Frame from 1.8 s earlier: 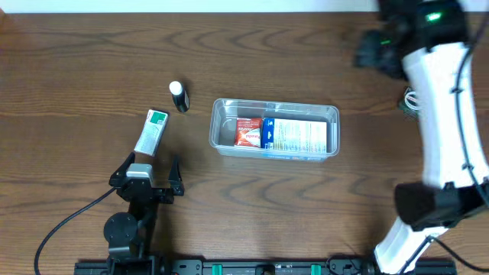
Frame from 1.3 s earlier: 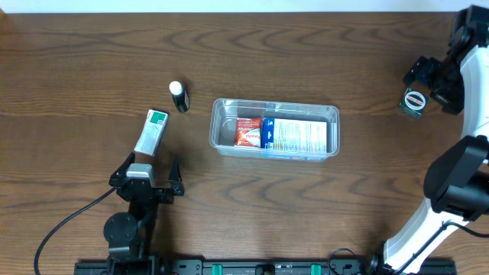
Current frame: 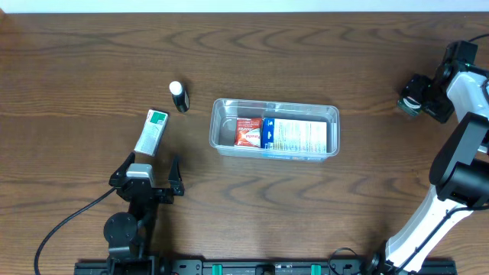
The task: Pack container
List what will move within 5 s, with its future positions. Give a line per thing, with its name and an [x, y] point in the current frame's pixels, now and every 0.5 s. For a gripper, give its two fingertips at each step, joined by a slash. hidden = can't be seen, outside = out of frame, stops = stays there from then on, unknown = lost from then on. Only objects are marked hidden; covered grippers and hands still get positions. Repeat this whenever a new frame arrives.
small dark green box with round white logo: [413, 103] [411, 103] [410, 104] [411, 106] [405, 79] [324, 70] hidden hidden hidden hidden hidden
robot's right gripper: [406, 95]/[432, 113] [403, 91]/[427, 107] [403, 93]/[424, 112] [405, 98]/[420, 111] [397, 66]/[411, 81] [308, 66]/[325, 73] [255, 103]/[279, 104] [247, 125]/[270, 127] [242, 134]/[265, 136] [240, 132]/[263, 134] [238, 132]/[265, 134]

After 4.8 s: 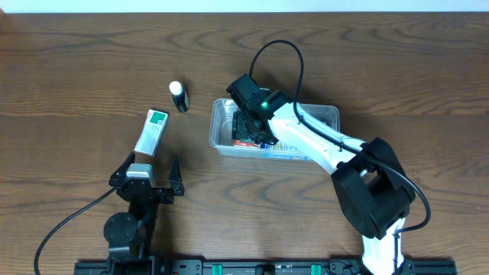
robot's left gripper: [135, 154]/[175, 156] [135, 154]/[175, 156] [135, 154]/[175, 156] [135, 154]/[175, 156] [141, 151]/[181, 156] [119, 136]/[160, 132] [127, 135]/[162, 127] [125, 130]/[159, 127] [129, 130]/[162, 130] [140, 134]/[171, 137] [144, 131]/[164, 133]
robot's right gripper: [239, 132]/[264, 134] [238, 132]/[266, 134] [244, 105]/[282, 110] [364, 71]/[399, 94] [419, 93]/[445, 124] stops

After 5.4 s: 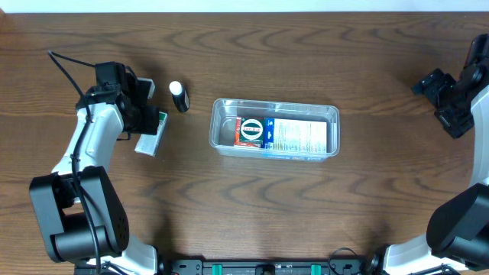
long white box with green patch: [151, 133] [151, 133] [151, 133] [150, 133] [149, 133] [149, 133] [148, 133] [148, 133] [148, 133] [165, 122] [214, 99]
robot's left gripper: [138, 121]/[157, 123] [129, 124]/[155, 127] [133, 126]/[161, 130] [140, 133]/[161, 135] [141, 133]/[160, 134] [133, 120]/[151, 120] [136, 133]/[158, 132] [140, 137]/[159, 136] [143, 137]/[156, 136] [136, 114]/[149, 113] [209, 96]/[220, 105]

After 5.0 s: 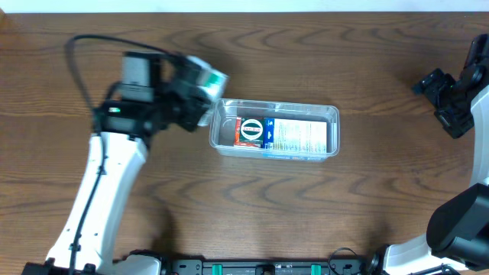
long white box with green patch: [208, 98] [269, 108] [300, 145] stops
robot's left gripper: [202, 96]/[214, 104] [276, 116]/[281, 130] [300, 133]/[298, 147] [306, 116]/[303, 143] [225, 51]/[260, 76] [157, 99]/[197, 101] [139, 92]/[176, 84] [145, 83]/[181, 76] [159, 89]/[193, 84] [172, 92]/[193, 90] [178, 93]/[184, 92]

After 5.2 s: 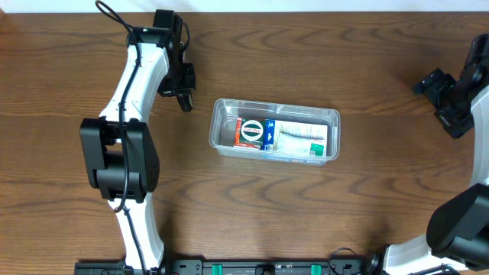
dark bottle with white cap: [183, 97] [197, 108] [214, 121] [231, 120] [225, 114] [220, 117] [222, 120] [230, 122] [225, 118] [224, 116] [223, 121]
robot's left gripper: [177, 93]/[184, 92] [170, 91]/[178, 90] [193, 115]/[201, 115] [221, 113]/[228, 115] [218, 107]/[226, 109] [214, 109]/[221, 111] [216, 112]/[223, 114] [229, 115]/[236, 117] [222, 111]/[230, 113] [221, 110]/[229, 111] [219, 115]/[230, 117]

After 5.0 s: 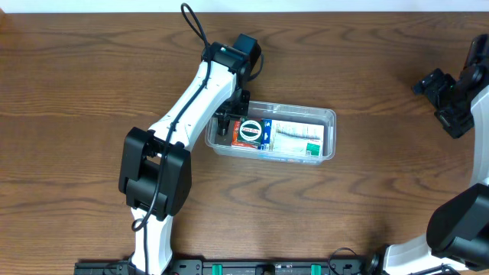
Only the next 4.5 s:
robot's left gripper: [219, 115]/[230, 117] [212, 117]/[232, 121] [197, 95]/[238, 101] [167, 116]/[211, 124] [134, 70]/[182, 69] [99, 89]/[148, 85] [111, 130]/[157, 128] [113, 148]/[157, 144] [120, 158]/[161, 153] [120, 158]/[161, 153]

